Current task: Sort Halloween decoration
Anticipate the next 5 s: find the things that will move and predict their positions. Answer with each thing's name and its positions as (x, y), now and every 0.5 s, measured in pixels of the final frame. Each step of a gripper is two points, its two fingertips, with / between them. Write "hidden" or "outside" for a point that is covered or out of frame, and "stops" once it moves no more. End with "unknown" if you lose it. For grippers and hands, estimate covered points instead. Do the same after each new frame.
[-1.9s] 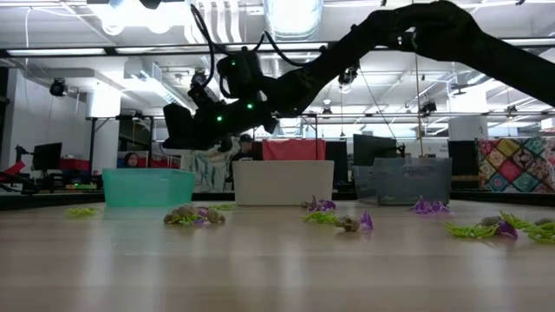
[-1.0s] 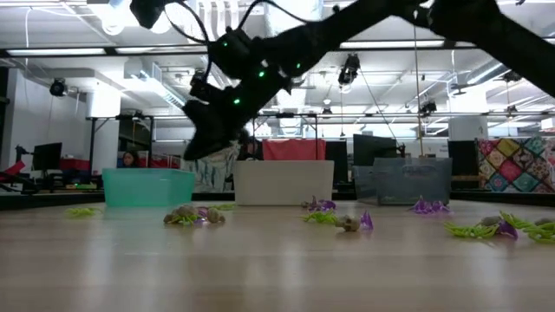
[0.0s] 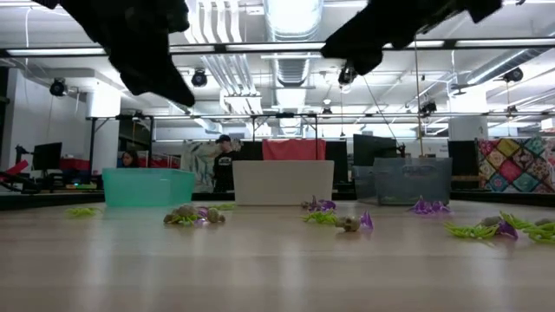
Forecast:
small gray toy skull: (173, 218) (173, 218) (173, 218) (173, 218) (173, 218) (173, 218) (173, 218) (173, 218) (173, 218) (124, 216) (85, 217)
small gray toy skull: (186, 213) (186, 213) (186, 213) (186, 213) (186, 213) (186, 213) (186, 213) (186, 213) (186, 213) (211, 216) (237, 219)
robot's left gripper: (190, 105)/(190, 103) (174, 137)/(172, 136) (185, 165)/(183, 165) (188, 185)/(180, 188) (192, 192)/(183, 195) (187, 201)/(180, 204) (192, 197)/(187, 199) (192, 198)/(187, 200) (192, 198)/(187, 200) (197, 219)/(192, 223) (197, 207)/(193, 209)
robot's right gripper: (330, 45)/(326, 51) (354, 66)/(349, 72) (347, 57)/(342, 63) (346, 59)/(342, 65) stops

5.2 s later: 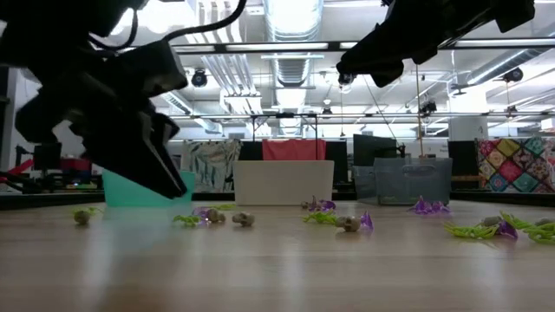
small gray toy skull: (82, 218) (80, 218) (79, 217) (81, 217) (85, 216) (110, 159) (167, 83) (172, 120) (154, 169) hidden hidden
robot's left gripper: (182, 192)/(176, 194) (101, 189)/(85, 192) (87, 216)/(64, 225) (93, 217)/(80, 222) (90, 218)/(87, 219) (119, 154)/(118, 154) (171, 81)/(171, 81) (172, 119)/(172, 119) (152, 167)/(152, 167) (149, 186)/(149, 186) (149, 186)/(149, 186)

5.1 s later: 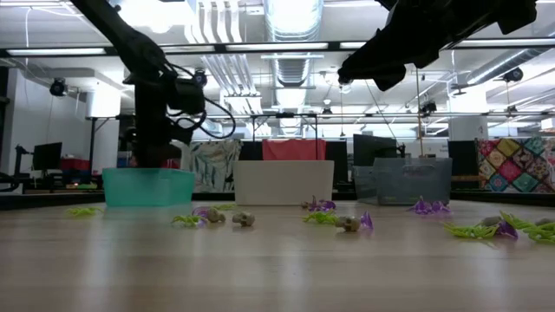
robot's left gripper: (149, 182)/(149, 182) (171, 149)/(171, 149) (168, 150)/(168, 150) (163, 155)/(163, 155) (159, 167)/(159, 167) (172, 173)/(172, 173) (164, 186)/(164, 186) (168, 184)/(167, 184) (168, 194)/(167, 194) (170, 200)/(169, 200) (169, 200)/(169, 200)
robot's right gripper: (345, 68)/(342, 73) (345, 69)/(341, 74) (330, 80)/(330, 84) (312, 89)/(314, 90) (327, 99)/(331, 100) (321, 58)/(324, 61) (324, 54)/(327, 57) (324, 59)/(328, 61) stops

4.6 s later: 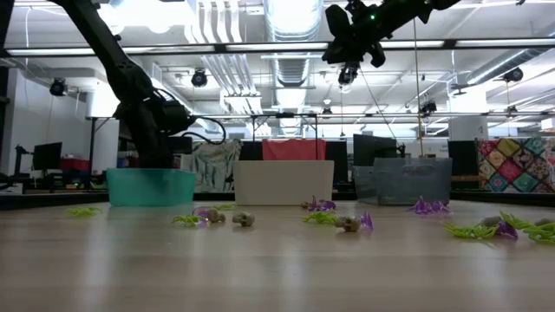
robot's left gripper: (169, 200)/(169, 200) (167, 199)/(167, 199) (189, 155)/(189, 155) (251, 120)/(251, 120) (254, 149)/(255, 149) (255, 150)/(257, 148) (271, 72)/(273, 66) (281, 18)/(278, 9) (265, 2)/outside (238, 1)/outside (226, 5)/outside
robot's right gripper: (324, 59)/(328, 61) (324, 59)/(327, 61) (324, 58)/(328, 60) (322, 44)/(326, 46) (322, 48)/(325, 50) (320, 52)/(323, 54) (363, 61)/(364, 67) (433, 112)/(436, 117) (435, 143)/(435, 145) (433, 141)/(436, 143) (424, 158)/(429, 159)

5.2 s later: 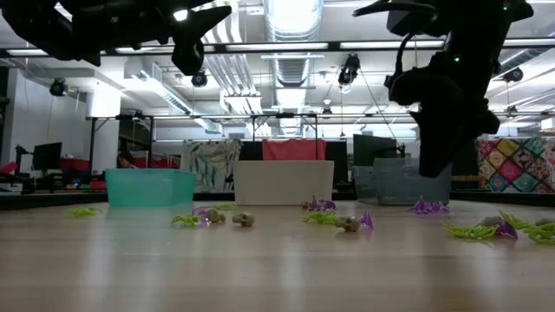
robot's left gripper: (229, 8)/outside (239, 14)/(234, 0) (249, 7)/outside (249, 8)/outside (249, 8)/outside (249, 8)/outside outside outside outside outside outside
robot's right gripper: (425, 175)/(430, 175) (418, 183)/(424, 184) (416, 197)/(423, 197) (417, 210)/(423, 209) (413, 207)/(418, 207) (408, 206)/(409, 205) (363, 124)/(363, 124) (301, 66)/(301, 66) (255, 72)/(255, 72) (211, 93)/(211, 93) (181, 124)/(181, 124)

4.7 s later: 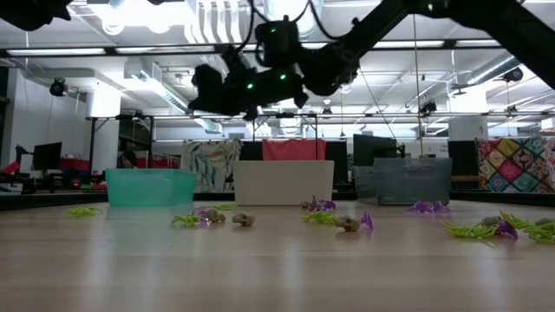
robot's left gripper: outside outside outside outside outside (188, 62)/(185, 48) (64, 142)/(63, 139) (11, 161)/(9, 162) outside outside outside
robot's right gripper: (194, 106)/(195, 106) (174, 136)/(175, 136) (167, 155)/(171, 156) (207, 130)/(213, 131) (303, 56)/(303, 60) (353, 33)/(350, 40) (354, 37)/(352, 43) (353, 36)/(350, 41) (351, 35)/(349, 39) (345, 29)/(342, 34) (341, 25)/(338, 30)

